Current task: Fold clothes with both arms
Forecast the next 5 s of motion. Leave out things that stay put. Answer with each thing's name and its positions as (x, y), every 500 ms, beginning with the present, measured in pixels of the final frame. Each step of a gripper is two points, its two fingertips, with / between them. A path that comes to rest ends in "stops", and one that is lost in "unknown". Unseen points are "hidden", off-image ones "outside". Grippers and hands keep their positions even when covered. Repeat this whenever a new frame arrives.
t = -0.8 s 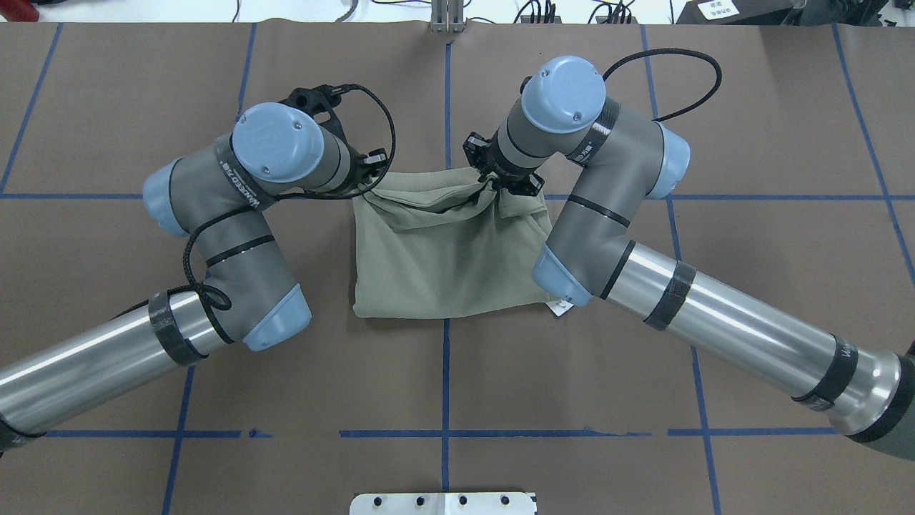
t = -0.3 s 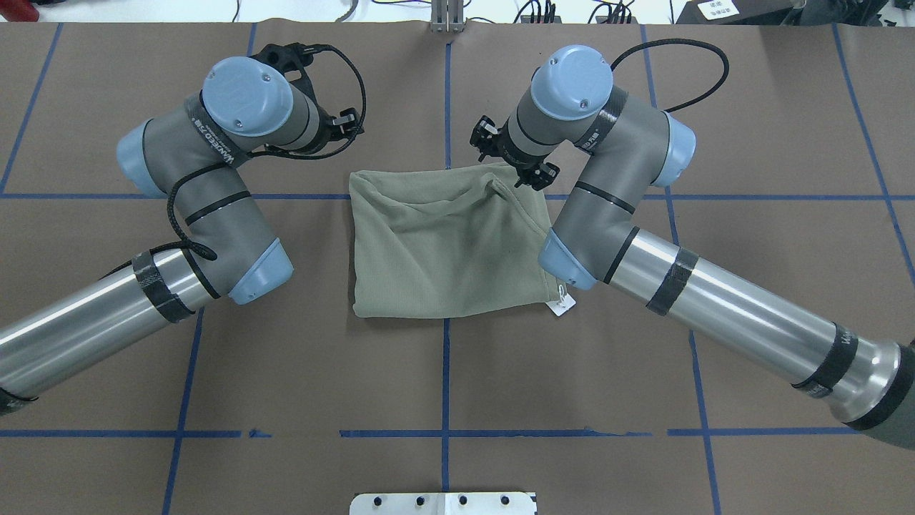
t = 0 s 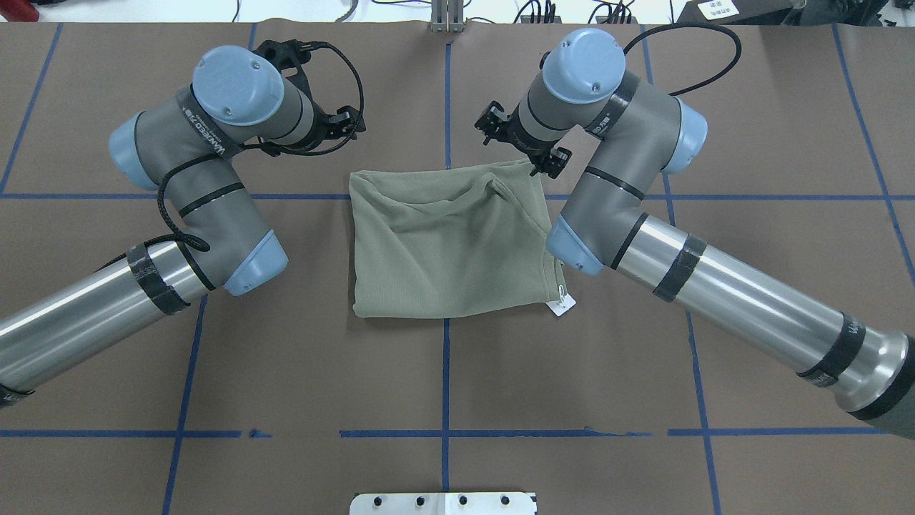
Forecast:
robot's left gripper: (294, 144)/(345, 132) (180, 112)/(234, 114) outside/(43, 108) outside outside outside outside outside outside outside outside
robot's right gripper: (497, 135)/(541, 160) (583, 118)/(630, 132) (753, 126)/(801, 125) (892, 182)/outside outside outside outside outside outside outside outside

